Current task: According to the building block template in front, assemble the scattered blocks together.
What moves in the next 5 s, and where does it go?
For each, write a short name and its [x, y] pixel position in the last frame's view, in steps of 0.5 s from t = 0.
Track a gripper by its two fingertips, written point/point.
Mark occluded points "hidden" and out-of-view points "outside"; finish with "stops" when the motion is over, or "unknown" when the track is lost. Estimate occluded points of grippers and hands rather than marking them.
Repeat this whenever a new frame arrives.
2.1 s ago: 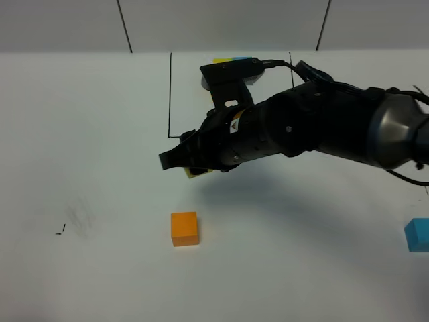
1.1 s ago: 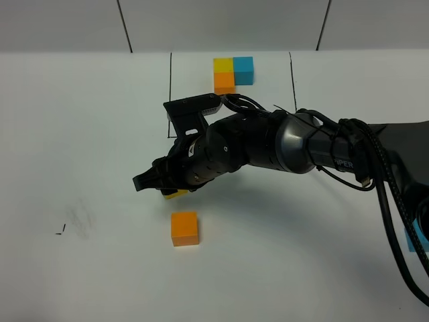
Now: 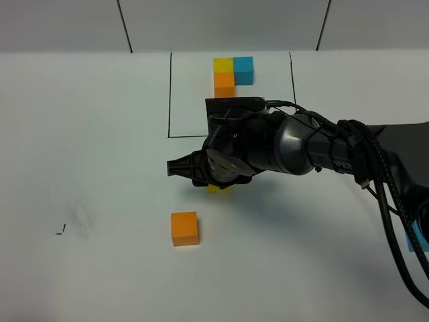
yellow block: [218, 177] [204, 179] [192, 186] hidden hidden hidden hidden hidden hidden hidden hidden
black robot gripper: [205, 179]/[230, 178] [191, 182]/[216, 181] [179, 189]/[204, 188] [173, 194]/[198, 193] [171, 199]/[196, 197] [170, 203]/[194, 201] [168, 204]/[193, 202] [167, 205]/[192, 203] [166, 206]/[191, 203] [166, 207]/[191, 203] [161, 208]/[194, 201]

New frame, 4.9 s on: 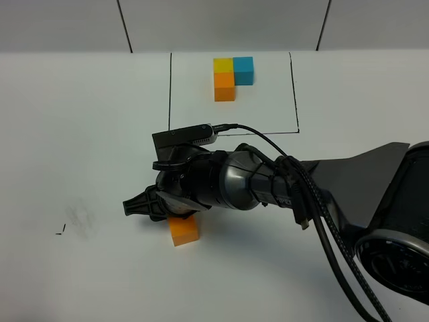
black robot gripper: [166, 207]/[190, 202] [146, 210]/[208, 196] [151, 197]/[216, 183] [173, 172]/[238, 159] [227, 159]/[291, 146] [308, 165]/[377, 156] [369, 197]/[426, 192] [380, 214]/[428, 211] [392, 233]/[428, 230] [398, 236]/[428, 233] [398, 234]/[427, 230]

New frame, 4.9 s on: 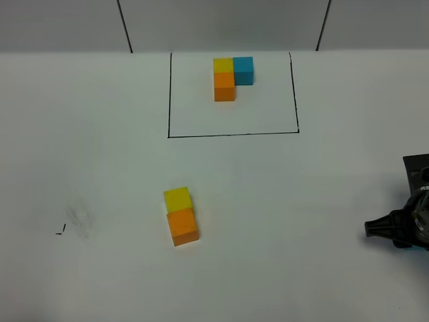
blue block: [416, 233] hidden [353, 190] hidden hidden [318, 207] [291, 186] [247, 174] [217, 179] [211, 187] [207, 189]
black robot gripper: [400, 237]/[428, 233] [389, 218]/[417, 212] [347, 200]/[369, 184] [344, 219]/[345, 196] [335, 224]/[332, 200] [323, 223]/[322, 199] [294, 200]/[292, 176] [250, 187]/[246, 164] [220, 191]/[215, 168] [215, 200]/[209, 177] [210, 202]/[205, 178]

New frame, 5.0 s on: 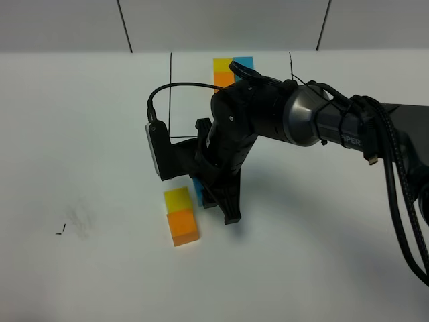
blue block: [206, 189] [204, 192] [201, 195] [203, 200] [200, 198] stops
black robot gripper: [210, 202]/[204, 178] [207, 205]/[202, 181] [204, 207]/[199, 184] [205, 214]/[202, 190] [202, 211]/[198, 188] [201, 211]/[198, 185] [202, 217]/[197, 178] [204, 216]/[202, 166] [210, 187]/[208, 138] [208, 177]/[230, 139] [209, 158]/[255, 140]

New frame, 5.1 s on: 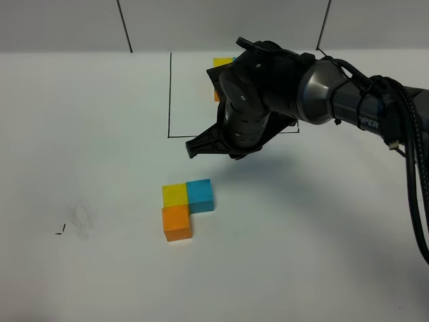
black robot gripper: [209, 154]/[259, 140] [276, 137]/[326, 125] [369, 146]/[415, 136] outside outside outside outside outside outside outside outside

